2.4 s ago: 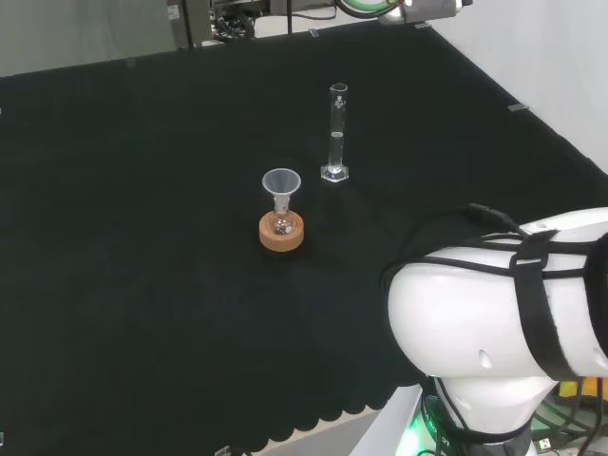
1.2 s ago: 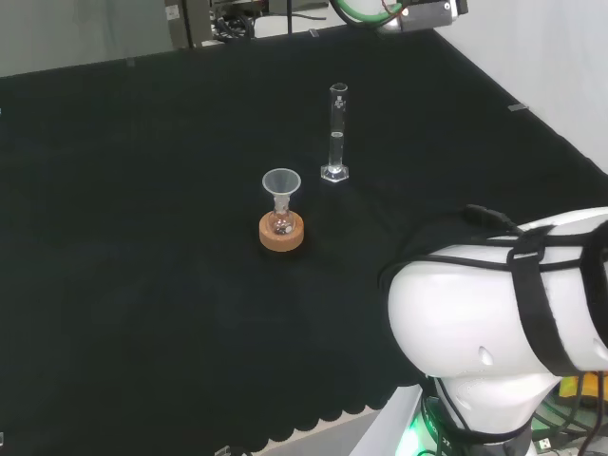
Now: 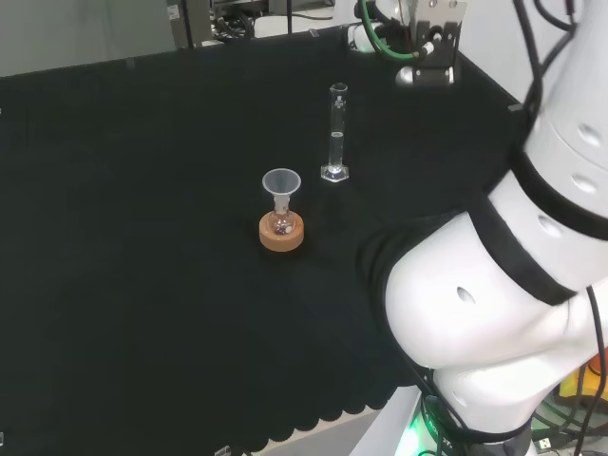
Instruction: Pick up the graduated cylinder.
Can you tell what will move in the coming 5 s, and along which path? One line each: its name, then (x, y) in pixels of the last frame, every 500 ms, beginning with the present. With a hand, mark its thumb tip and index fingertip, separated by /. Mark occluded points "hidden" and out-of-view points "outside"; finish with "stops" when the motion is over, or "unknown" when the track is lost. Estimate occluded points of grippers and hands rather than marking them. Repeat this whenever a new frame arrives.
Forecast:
white and black robot hand: (345, 35)/(360, 9) (371, 28)/(389, 3) outside (359, 83)/(371, 52) (359, 96)/(370, 61) (358, 116)/(365, 74) (353, 124)/(354, 85) (347, 132)/(344, 95) (337, 140)/(338, 106) (336, 140)/(338, 107) (333, 144)/(331, 107)

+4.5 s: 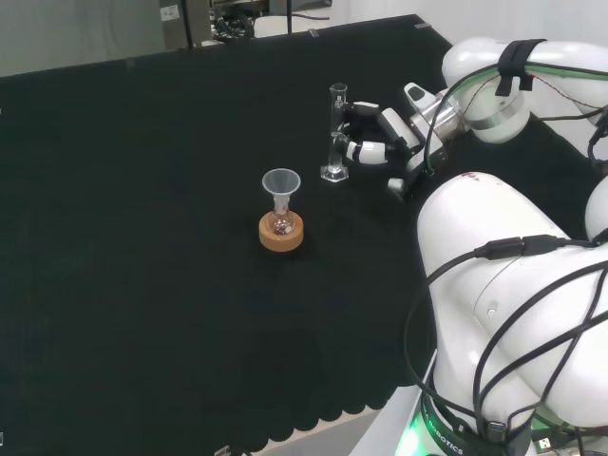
white and black robot hand: (336, 140)/(338, 107) (333, 144)/(331, 107) (330, 142)/(327, 108) (329, 141)/(325, 108) (328, 142)/(325, 110) (328, 143)/(325, 113) (328, 143)/(325, 115) (329, 140)/(325, 116) (331, 137)/(326, 115) stops

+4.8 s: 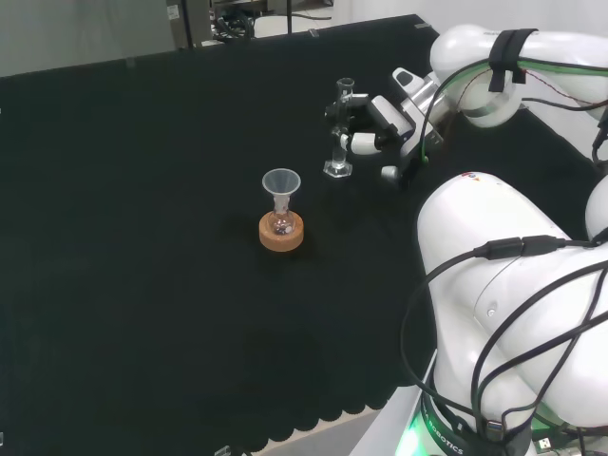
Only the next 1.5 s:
clear glass graduated cylinder: (341, 129) (343, 124) (344, 120) (346, 116)
white and black robot hand: (335, 132)/(328, 114) (336, 128)/(329, 109) (337, 123)/(331, 104) (338, 120)/(333, 101)

